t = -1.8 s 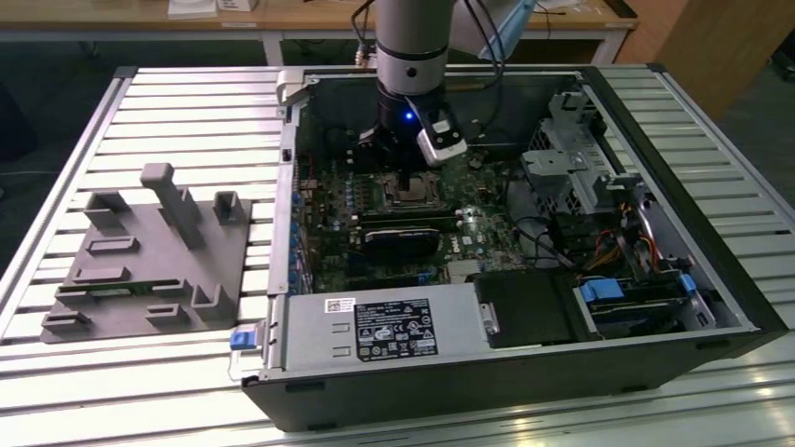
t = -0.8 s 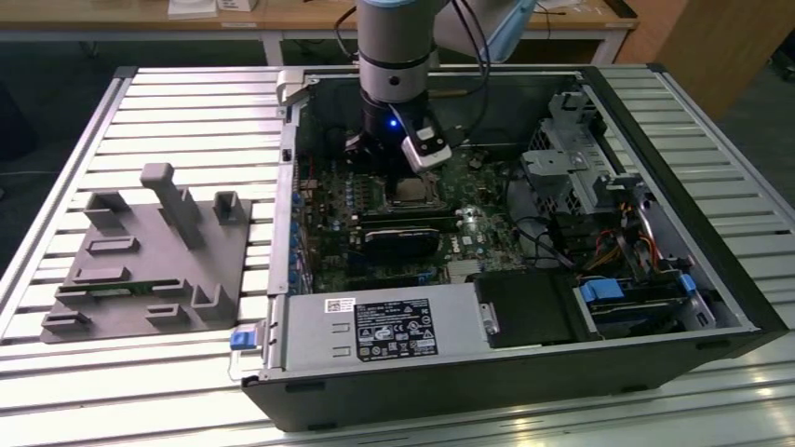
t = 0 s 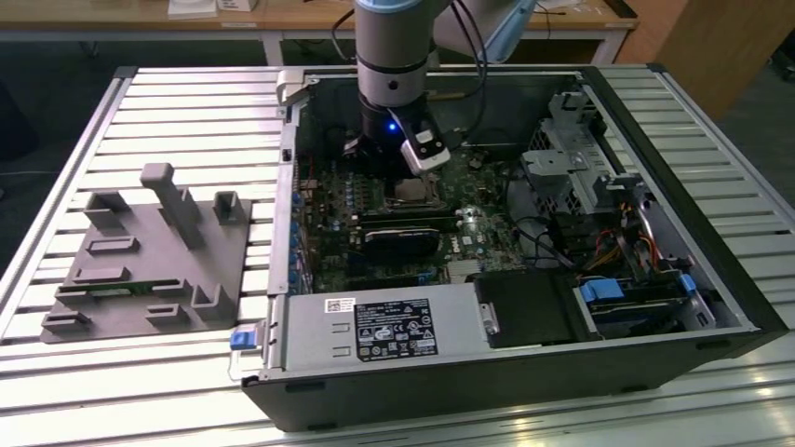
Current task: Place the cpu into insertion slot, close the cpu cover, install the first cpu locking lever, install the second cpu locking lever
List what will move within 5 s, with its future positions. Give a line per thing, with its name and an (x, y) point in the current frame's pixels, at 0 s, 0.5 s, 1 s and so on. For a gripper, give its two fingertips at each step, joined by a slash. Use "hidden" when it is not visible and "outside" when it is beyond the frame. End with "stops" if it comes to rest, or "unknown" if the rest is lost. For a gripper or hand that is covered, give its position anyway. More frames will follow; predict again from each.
gripper: (392, 200)/(392, 200) (392, 201)/(392, 201) (392, 201)/(392, 201) (392, 199)/(392, 199) (392, 196)/(392, 196) (396, 196)/(395, 196) (408, 195)/(407, 195) (412, 195)/(412, 195) (413, 191)/(412, 191) (414, 184)/(413, 184) (414, 181)/(414, 181)

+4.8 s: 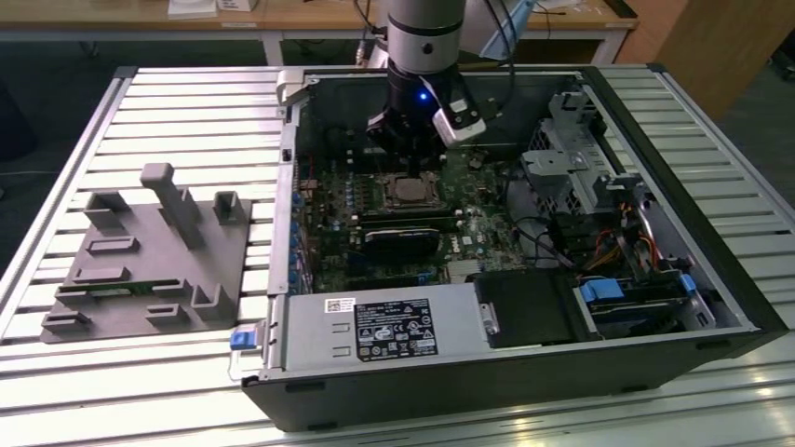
gripper: (414, 182)/(414, 182) (414, 181)/(414, 181) (414, 181)/(414, 181) (414, 181)/(413, 181) (411, 181)/(411, 181) (405, 181)/(405, 181) (397, 182)/(396, 182) (388, 182)/(388, 182) (380, 183)/(379, 183) (373, 182)/(373, 182) (372, 180)/(371, 180)

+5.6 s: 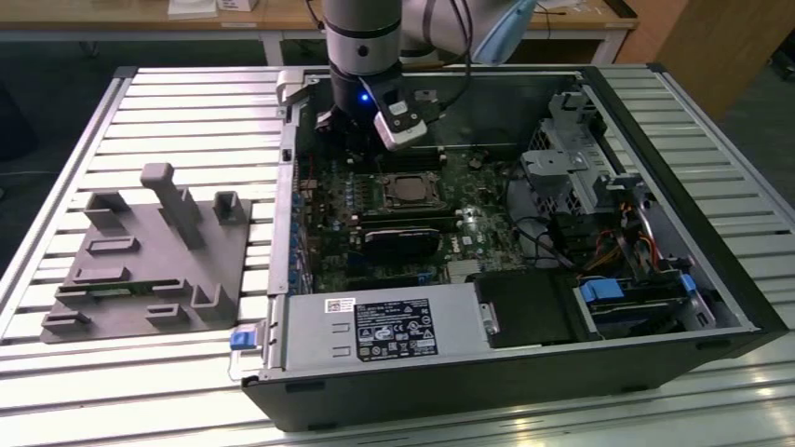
second metal CPU locking lever: (371, 159) (371, 159) (371, 159) (371, 159) (371, 159) (371, 159) (373, 158) (376, 157) (383, 156) (395, 161) (403, 164)
gripper: (372, 178)/(371, 178) (371, 175)/(371, 175) (371, 172)/(370, 172) (369, 168)/(369, 168) (368, 164)/(367, 164) (367, 162)/(367, 162) (369, 162)/(368, 162) (373, 162)/(373, 162) (379, 162)/(379, 162) (387, 162)/(386, 162) (394, 161)/(394, 161)

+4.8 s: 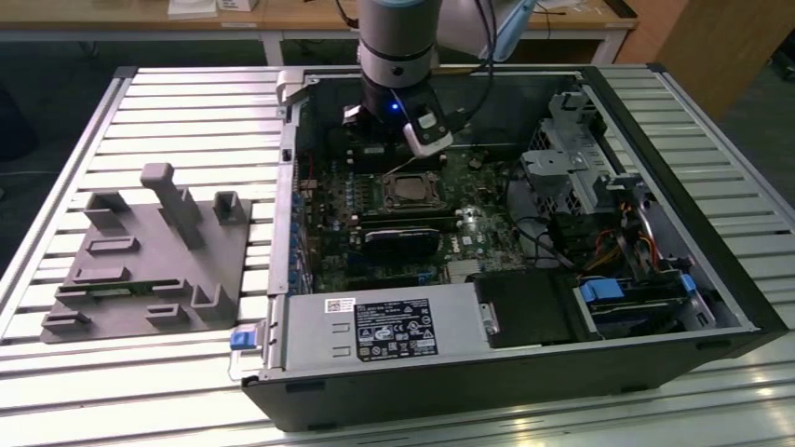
gripper: (391, 161)/(391, 161) (398, 161)/(398, 161) (402, 161)/(401, 161) (402, 161)/(402, 161) (408, 166)/(408, 166) (410, 168)/(409, 168) stops

